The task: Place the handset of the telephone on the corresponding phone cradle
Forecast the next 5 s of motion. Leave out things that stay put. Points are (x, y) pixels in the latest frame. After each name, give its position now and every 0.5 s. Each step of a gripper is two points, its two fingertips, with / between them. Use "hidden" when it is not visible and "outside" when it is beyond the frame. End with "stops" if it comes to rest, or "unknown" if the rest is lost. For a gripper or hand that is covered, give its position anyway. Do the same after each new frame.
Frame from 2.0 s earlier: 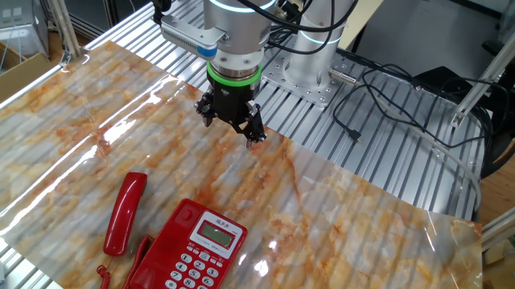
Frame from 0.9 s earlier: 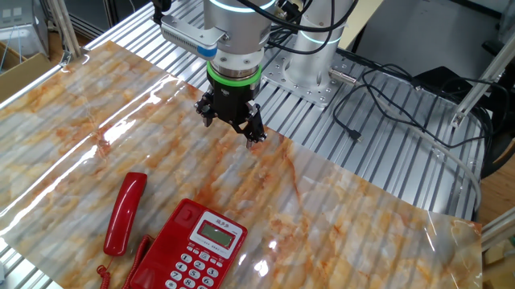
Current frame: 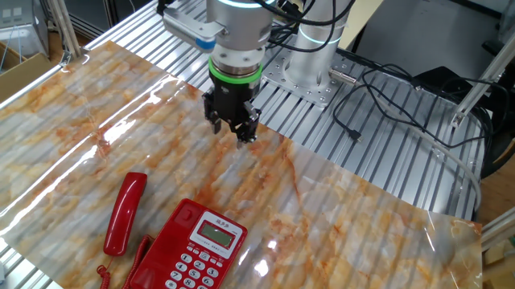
gripper: (237, 145)/(218, 132) (206, 145)/(203, 143) (179, 155)/(179, 155) (157, 165)/(157, 165) (159, 165)/(159, 165) (157, 165)/(157, 165) (157, 166)/(157, 166) (158, 165)/(158, 165) (157, 165)/(157, 165) (154, 165)/(154, 165) (118, 179)/(118, 179)

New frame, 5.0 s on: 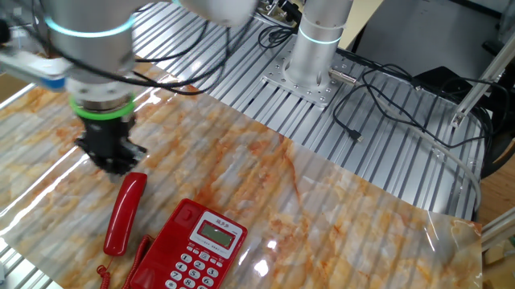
gripper: (118, 179)/(118, 179) (112, 182)/(112, 182) (113, 184)/(113, 184) (114, 184)/(114, 184) (115, 184)/(114, 183) (124, 190)/(103, 179) (131, 191)/(99, 176) (134, 199)/(102, 185) (136, 205)/(105, 191) (139, 208)/(109, 195) (139, 208)/(109, 194)

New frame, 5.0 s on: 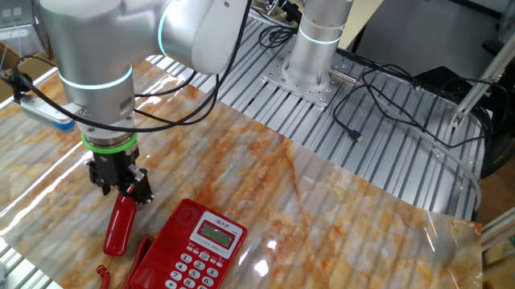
gripper: (140, 208)/(109, 194) (141, 209)/(106, 192) (142, 209)/(104, 191) (144, 206)/(105, 191) (143, 211)/(104, 195) (145, 220)/(107, 203) (145, 225)/(109, 208) (145, 223)/(115, 210) (143, 220)/(120, 210) (138, 220)/(125, 214) (138, 219)/(125, 214)

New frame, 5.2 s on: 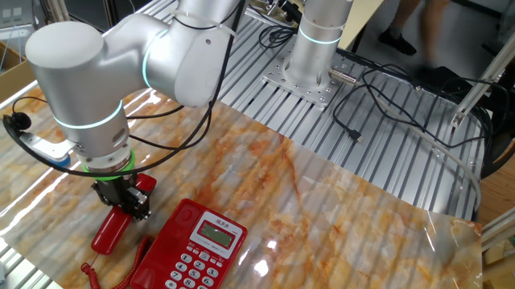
red telephone handset: (122, 214) (123, 213) (126, 215) (131, 221) (138, 226) (148, 232) (156, 235) (162, 238) stops
gripper: (137, 220)/(125, 214) (137, 219)/(125, 213) (141, 221)/(128, 215) (146, 229)/(133, 222) (155, 234)/(142, 226) (164, 239)/(151, 231) (172, 243)/(160, 235) (176, 246)/(163, 237) (180, 246)/(169, 239) stops

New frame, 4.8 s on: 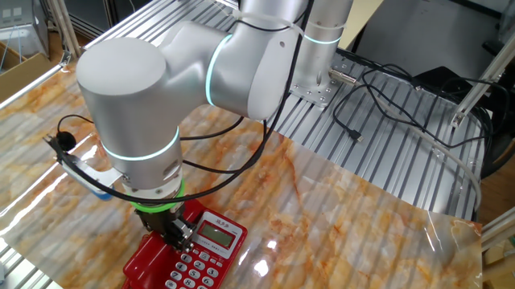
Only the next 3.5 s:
gripper: (177, 247)/(168, 241) (177, 247)/(167, 240) (182, 251)/(161, 235) (188, 253)/(153, 227) (178, 243)/(142, 212) (176, 223)/(138, 191) (173, 217)/(134, 186) (174, 217)/(133, 187)

